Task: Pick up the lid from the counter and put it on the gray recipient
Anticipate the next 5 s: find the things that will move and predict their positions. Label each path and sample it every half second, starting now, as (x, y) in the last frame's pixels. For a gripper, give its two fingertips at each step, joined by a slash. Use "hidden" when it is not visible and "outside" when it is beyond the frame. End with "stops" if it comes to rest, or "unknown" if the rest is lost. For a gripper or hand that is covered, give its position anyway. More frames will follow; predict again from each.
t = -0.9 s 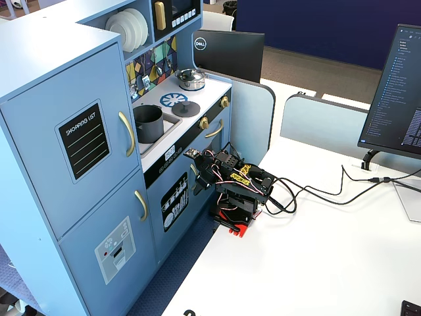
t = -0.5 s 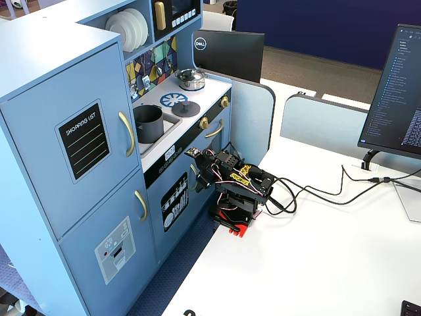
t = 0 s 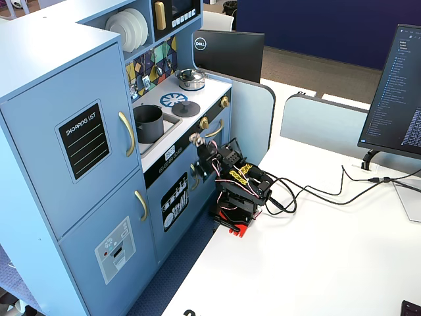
gray round lid: (185, 109) (185, 109) (185, 109) (185, 109) (185, 107) (182, 100) (178, 93) (162, 97) (150, 104) (147, 109) (147, 111)
black robot gripper: (195, 178)/(193, 173) (191, 120)/(193, 118) (184, 109)/(188, 108) (179, 110)/(186, 106) (176, 108)/(184, 103) (175, 100)/(181, 96) (174, 92)/(178, 89) (158, 95)/(161, 93) (146, 103)/(149, 100) (142, 108)/(146, 104) (142, 110)/(146, 106)

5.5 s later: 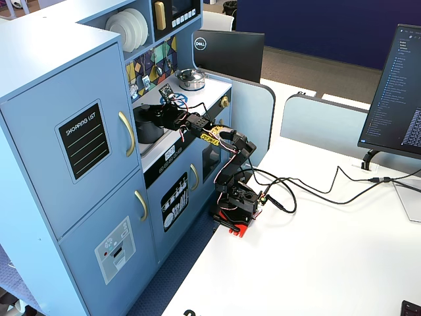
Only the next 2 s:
black robot gripper: (141, 113)/(145, 108) (137, 117)/(151, 105) (137, 119)/(151, 105) (164, 132)/(173, 119) (182, 167)/(187, 157)

